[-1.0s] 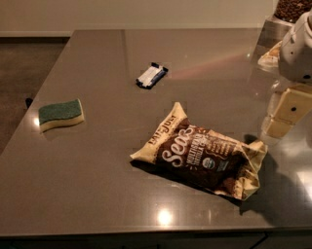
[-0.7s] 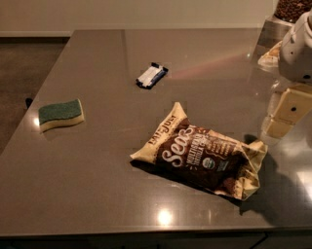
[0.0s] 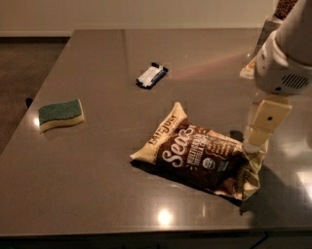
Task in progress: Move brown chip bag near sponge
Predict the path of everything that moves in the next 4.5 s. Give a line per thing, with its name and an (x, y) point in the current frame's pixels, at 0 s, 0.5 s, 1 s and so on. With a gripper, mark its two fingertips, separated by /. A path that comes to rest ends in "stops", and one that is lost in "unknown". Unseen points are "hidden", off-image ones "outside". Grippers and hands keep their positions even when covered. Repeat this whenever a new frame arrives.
brown chip bag: (202, 155) (202, 156) (200, 158) (200, 158) (196, 152) (185, 142) (164, 128) (142, 113) (123, 107) (113, 106)
robot gripper: (250, 150)/(242, 79) (236, 160)/(228, 92) (221, 170)/(214, 105) (212, 178)/(205, 118) (201, 169)/(198, 129) (186, 155)/(186, 130) (165, 139)/(166, 118) (144, 123)/(147, 105) (127, 116)/(130, 100) (117, 115)/(119, 99)

